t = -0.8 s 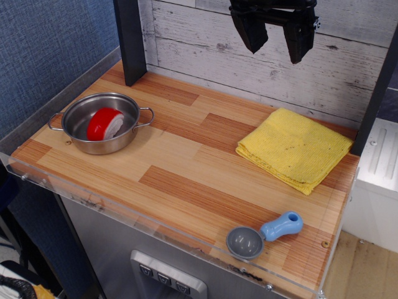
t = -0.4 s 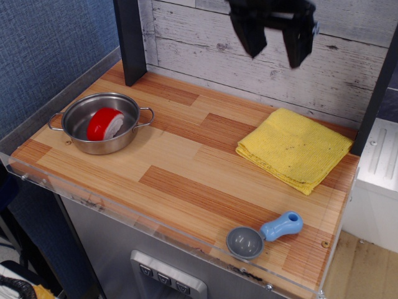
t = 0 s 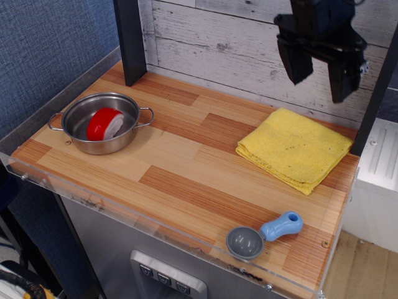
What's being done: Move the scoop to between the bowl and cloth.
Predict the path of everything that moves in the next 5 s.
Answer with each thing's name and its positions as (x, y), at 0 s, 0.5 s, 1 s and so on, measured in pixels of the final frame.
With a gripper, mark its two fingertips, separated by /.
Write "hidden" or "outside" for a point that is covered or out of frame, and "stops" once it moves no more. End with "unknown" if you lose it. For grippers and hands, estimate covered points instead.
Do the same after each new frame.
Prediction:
gray scoop with blue handle: (263, 235) (263, 235) (263, 235) (263, 235) (263, 236) (264, 236) (262, 209) (250, 170) (209, 131) (182, 122) (187, 124)
black robot gripper: (296, 84)/(337, 103) (290, 142)/(327, 167) (284, 200)/(317, 232) (283, 223)/(312, 255) (286, 224)/(309, 249) (289, 225)/(306, 243) (288, 196)/(304, 211) (275, 156)/(292, 168) (227, 115)/(245, 123) (193, 107)/(212, 113) (195, 110)/(214, 115)

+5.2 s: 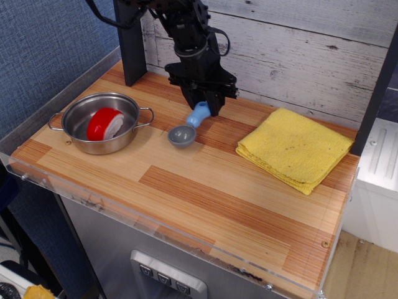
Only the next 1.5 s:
gray scoop with blue handle: (190, 125) (196, 129) stops
black robot gripper: (197, 111)/(215, 116) (200, 116)/(223, 122) (197, 120)/(232, 130) (190, 101)/(228, 107)

